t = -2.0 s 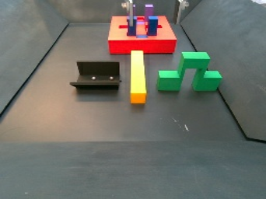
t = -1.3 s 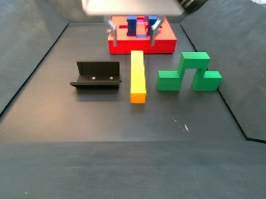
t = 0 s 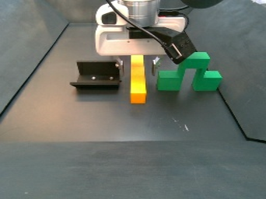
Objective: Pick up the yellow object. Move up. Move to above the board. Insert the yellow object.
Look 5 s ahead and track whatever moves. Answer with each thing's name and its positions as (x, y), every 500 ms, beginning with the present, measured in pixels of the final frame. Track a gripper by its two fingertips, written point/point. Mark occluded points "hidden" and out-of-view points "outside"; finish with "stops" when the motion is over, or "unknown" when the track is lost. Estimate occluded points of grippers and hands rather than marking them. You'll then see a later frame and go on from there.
yellow bar: (138, 76) (138, 76) (138, 76) (140, 77) (142, 77) (143, 77) (143, 71) (146, 39) hidden hidden hidden
gripper: (122, 74)/(151, 73) (124, 73)/(152, 73) (125, 74)/(153, 74) (133, 74)/(146, 74) (134, 74)/(147, 74) (134, 76)/(147, 75) (134, 72)/(147, 72) (135, 45)/(149, 44) outside outside outside

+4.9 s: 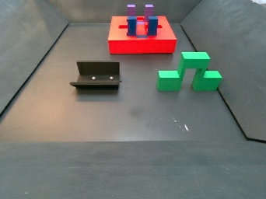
yellow bar: hidden hidden hidden hidden (138, 3) (139, 7) (140, 8) (142, 8) (142, 9) (142, 10) (140, 13)
gripper: outside outside outside outside (132, 0)/(143, 1) (132, 5)/(143, 5) (134, 6)/(144, 6) (135, 7)/(145, 7) (136, 7)/(146, 7) (134, 9)/(144, 9) (133, 13)/(143, 12)

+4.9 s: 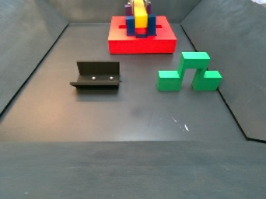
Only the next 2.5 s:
yellow bar: (140, 12) (141, 17) (141, 21) (141, 23) (140, 24) (140, 25)
gripper: (133, 12)/(143, 12) (134, 17)/(144, 16) (135, 20)/(144, 19) (135, 22)/(145, 22) (134, 23)/(143, 22) (134, 25)/(144, 24)

